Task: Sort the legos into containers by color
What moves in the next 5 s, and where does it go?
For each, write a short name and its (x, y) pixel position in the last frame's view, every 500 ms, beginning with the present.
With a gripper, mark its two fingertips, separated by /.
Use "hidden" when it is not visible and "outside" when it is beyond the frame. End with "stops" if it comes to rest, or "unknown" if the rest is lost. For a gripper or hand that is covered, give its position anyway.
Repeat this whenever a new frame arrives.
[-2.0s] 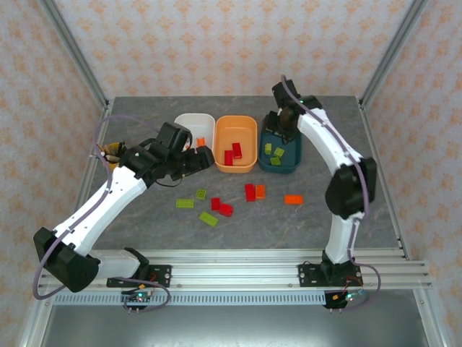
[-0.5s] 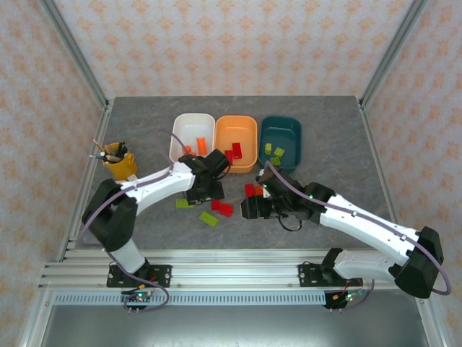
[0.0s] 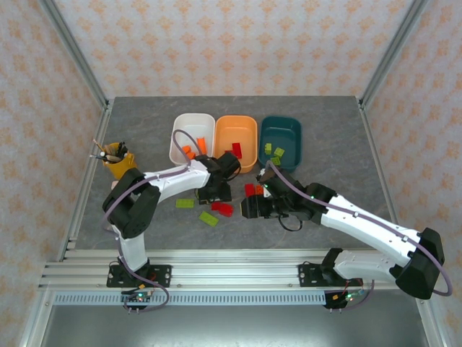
small red brick: (215, 204) (217, 204) (224, 177) (235, 169) (244, 162) stops
small green brick: (201, 194) (201, 194) (201, 194) (201, 194) (201, 194) (201, 194) (201, 194) hidden hidden hidden (287, 155)
robot's left gripper: (208, 201)/(224, 200) (213, 202)/(221, 201) (221, 174)/(229, 174) (239, 152)/(247, 152) (239, 158)/(251, 157) (209, 142)/(225, 139) (146, 195)/(167, 185) (134, 216)/(153, 205) (134, 218)/(154, 208) (161, 201)/(179, 193) (202, 177)/(221, 170)
robot's right gripper: (244, 209)/(261, 208) (244, 209)/(261, 208) (257, 177)/(274, 181) (267, 150)/(285, 164) (266, 148)/(285, 164) (246, 164)/(266, 171) (196, 193)/(219, 195) (193, 193)/(210, 196) (198, 193)/(205, 194) (230, 158)/(237, 160) (283, 149)/(289, 152)

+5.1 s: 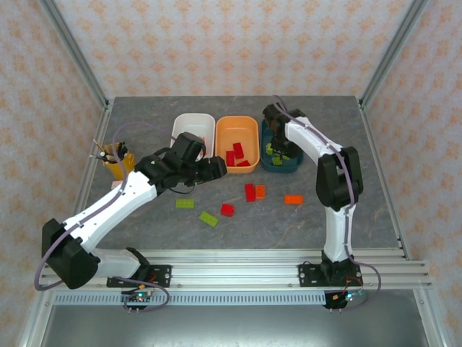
small red brick: (227, 210) (227, 210) (227, 210) (227, 210) (227, 210) (227, 210) (227, 210) hidden (245, 155) stops
robot's left gripper: (204, 175)/(223, 169) (205, 171)/(224, 165) (203, 174)/(222, 168) (207, 185)/(226, 182) (216, 204)/(235, 206) (218, 209)/(233, 211) (227, 196)/(238, 198) (237, 149)/(248, 147) (241, 158)/(250, 156) (236, 159)/(251, 155) (222, 138)/(238, 134)
robot's right gripper: (285, 152)/(291, 154) (284, 155)/(295, 158) (275, 132)/(291, 137) (274, 167)/(292, 172) (269, 201)/(290, 211) (269, 199)/(290, 211) (268, 197)/(289, 208) (265, 159)/(285, 171) (264, 159)/(285, 171) (264, 158)/(285, 171) (271, 158)/(290, 166)

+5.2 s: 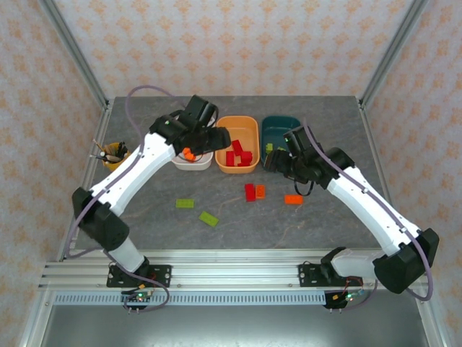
long green brick: (209, 218) (209, 218) (209, 218) (209, 218) (209, 218) (222, 206) (266, 160) (280, 155) (291, 151) stops
robot's left gripper: (209, 147)/(226, 142) (178, 191)/(196, 185) (160, 209)/(178, 200) (138, 219)/(155, 208) (137, 221)/(153, 209) (150, 214)/(166, 203) (181, 187)/(198, 179) (200, 166)/(217, 159) (206, 169)/(223, 163) (227, 180)/(245, 176) (242, 186)/(259, 182)
robot's right gripper: (271, 164)/(291, 171) (272, 186)/(291, 191) (239, 204)/(259, 201) (205, 224)/(221, 211) (205, 223)/(214, 215) (214, 214)/(220, 210) (270, 149)/(277, 149) (286, 152)/(293, 151) (281, 147)/(296, 147) (277, 156)/(295, 159) (281, 187)/(301, 192)

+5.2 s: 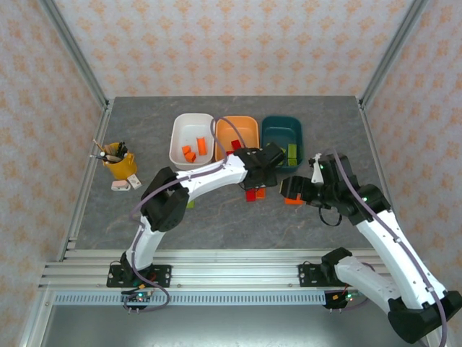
long red brick: (250, 192) (250, 192) (247, 193) (243, 195) (243, 195) (239, 195) (236, 164) (238, 142) (243, 140) stops
long red brick: (237, 147) (237, 147) (237, 147) (237, 147) (237, 147) (237, 147) (237, 147) (233, 148) (228, 148) stops
robot's left gripper: (253, 184)/(269, 181) (242, 189)/(257, 187) (237, 189)/(250, 187) (228, 194)/(240, 192) (233, 192)/(250, 187) (234, 196)/(242, 193) (230, 164)/(238, 161) (241, 130)/(248, 127) (235, 139)/(248, 134) (227, 121)/(244, 114) (166, 182)/(185, 172)
robot's right gripper: (284, 188)/(303, 193) (287, 190)/(305, 196) (287, 190)/(305, 196) (286, 190)/(305, 196) (285, 189)/(304, 196) (284, 188)/(303, 195) (277, 178)/(297, 187) (267, 152)/(285, 166) (269, 153)/(286, 168) (274, 155)/(297, 167) (228, 196)/(249, 189)

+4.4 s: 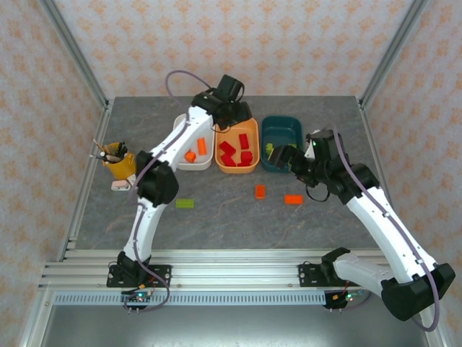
long green brick: (185, 203) (185, 203) (185, 203) (185, 203) (188, 202) (193, 199) (213, 180) (252, 148) (276, 135) stops
robot's left gripper: (230, 123)/(246, 116) (180, 170)/(199, 163) (130, 211)/(147, 197) (123, 215)/(140, 202) (123, 215)/(140, 202) (126, 213)/(143, 200) (147, 213)/(164, 201) (185, 185)/(201, 176) (221, 151)/(239, 144) (236, 165)/(255, 162) (249, 188)/(268, 190)
robot's right gripper: (273, 158)/(295, 170) (240, 187)/(263, 183) (191, 211)/(205, 194) (183, 207)/(195, 192) (185, 205)/(194, 195) (188, 202)/(193, 197) (204, 184)/(210, 180) (261, 137)/(268, 137) (273, 136)/(281, 138) (278, 128)/(292, 133) (289, 175)/(313, 188)

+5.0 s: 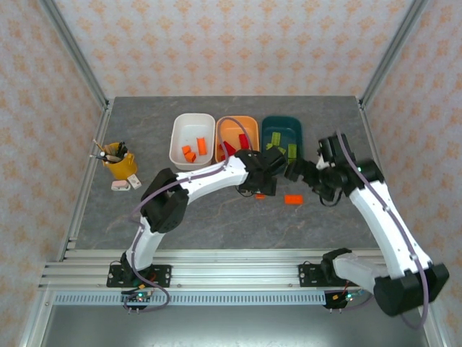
small orange brick: (260, 192) (260, 191) (258, 191) hidden (192, 132) (189, 137) stops
robot's left gripper: (249, 188)/(268, 190) (253, 192)/(267, 194) (252, 187)/(260, 188) (201, 137)/(209, 136) (186, 130)/(193, 129) (181, 136)/(195, 133) (223, 133)/(242, 133) (278, 190)/(295, 201) (290, 188)/(304, 202) (289, 195)/(300, 209) (289, 197)/(295, 203)
robot's right gripper: (289, 176)/(313, 189) (295, 194)/(315, 208) (292, 190)/(310, 203) (253, 166)/(272, 174) (232, 140)/(253, 151) (235, 141)/(257, 153) (282, 160)/(306, 173) (309, 189)/(333, 204) (318, 201)/(340, 218) stops

